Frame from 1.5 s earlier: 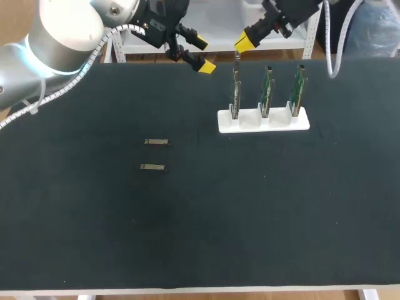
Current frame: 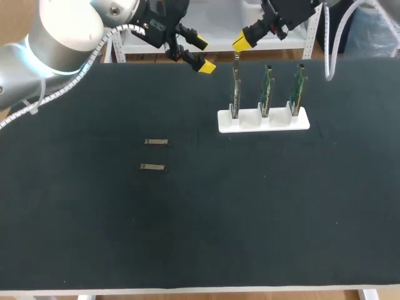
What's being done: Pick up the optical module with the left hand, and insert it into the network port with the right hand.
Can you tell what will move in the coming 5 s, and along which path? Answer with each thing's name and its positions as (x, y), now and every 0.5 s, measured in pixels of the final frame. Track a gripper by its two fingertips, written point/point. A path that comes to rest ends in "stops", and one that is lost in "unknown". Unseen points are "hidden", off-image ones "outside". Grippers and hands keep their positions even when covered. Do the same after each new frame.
silver optical module: (236, 61) (236, 65) (236, 69) (236, 72) stops
robot's right gripper: (235, 48)/(235, 47) (234, 51)/(234, 51) (235, 57)/(235, 57) (235, 60)/(235, 60) (234, 63)/(234, 63) (235, 63)/(235, 63) (235, 64)/(235, 64) (235, 64)/(235, 64) (235, 64)/(235, 64) (235, 60)/(235, 60) (240, 49)/(240, 49)

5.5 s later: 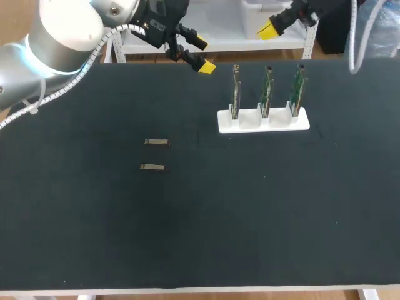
robot's left gripper: (206, 48)/(212, 68) (206, 48)/(212, 68) (206, 48)/(212, 68) (206, 48)/(212, 68) (206, 48)/(212, 68) (206, 48)/(212, 68) (198, 49)/(203, 74) (172, 82)/(177, 106) (166, 97)/(166, 121) (165, 108)/(165, 132) (159, 115)/(157, 139)
robot's right gripper: (260, 37)/(260, 37) (284, 36)/(284, 36) (298, 41)/(298, 41) (299, 40)/(299, 40) (300, 41)/(298, 37) (305, 48)/(294, 32) stops

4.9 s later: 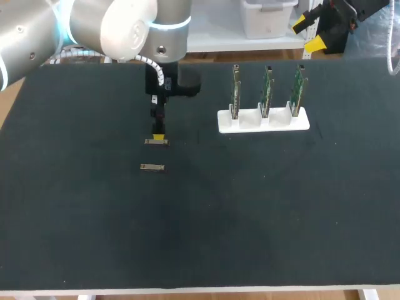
silver optical module: (157, 142) (157, 142) (157, 142) (157, 142) (157, 142) (157, 142) (157, 142) (157, 143) (158, 143) (174, 116) (184, 89)
robot's left gripper: (160, 113)/(159, 137) (158, 125)/(158, 148) (157, 129)/(156, 152) (156, 127)/(155, 150) (158, 133)/(157, 155) (154, 133)/(154, 156) (154, 136)/(154, 156) (154, 144)/(154, 150) (155, 143)/(155, 147) (172, 116)/(173, 119) (181, 89)/(182, 93)

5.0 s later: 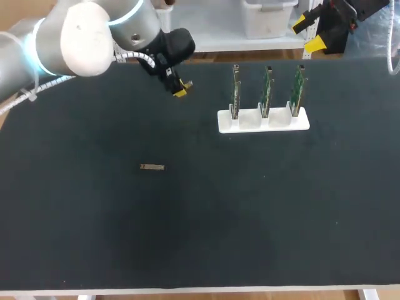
silver optical module: (184, 89) (187, 72) (193, 56) (206, 48) (220, 39) (231, 33) (241, 31) (249, 32) (255, 33) (261, 34) (263, 35)
robot's left gripper: (181, 89)/(182, 93) (184, 73)/(186, 77) (192, 58)/(193, 62) (206, 52)/(207, 55) (220, 43)/(221, 46) (229, 36)/(230, 40) (242, 36)/(243, 39) (255, 35)/(255, 39) (263, 40)/(264, 43) (261, 38)/(261, 40) (264, 40)/(264, 43)

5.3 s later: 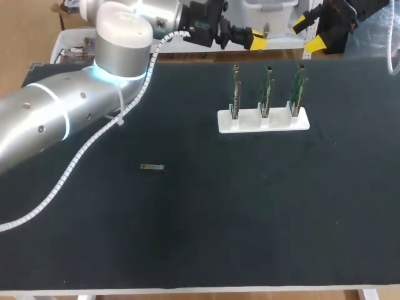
silver optical module: (265, 36) (267, 38) (269, 41) (273, 42) (275, 43) stops
robot's left gripper: (264, 41)/(265, 44) (267, 43)/(267, 46) (268, 45)/(269, 48) (273, 47)/(274, 50) (274, 48)/(275, 51) (275, 49)/(276, 52) (276, 48)/(277, 51) stops
robot's right gripper: (305, 49)/(294, 31) (305, 49)/(294, 31) (305, 49)/(294, 31) (305, 49)/(294, 31) (305, 49)/(294, 31) (305, 49)/(294, 31) (305, 49)/(294, 31) (305, 49)/(294, 31) (305, 49)/(294, 31) (299, 45)/(288, 27) (291, 40)/(281, 21)

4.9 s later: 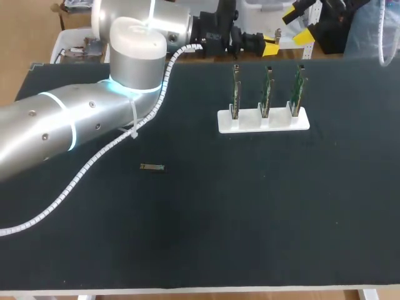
robot's left gripper: (276, 46)/(277, 49) (276, 46)/(277, 49) (276, 46)/(277, 49) (276, 46)/(277, 49) (276, 46)/(277, 48) (276, 44)/(277, 50) (274, 39)/(279, 57) (265, 42)/(272, 61) (254, 45)/(262, 65) (244, 49)/(254, 69) (246, 48)/(255, 70)
robot's right gripper: (293, 41)/(283, 22) (284, 40)/(274, 20) (279, 41)/(269, 21) (276, 35)/(272, 27) (276, 34)/(275, 31) stops

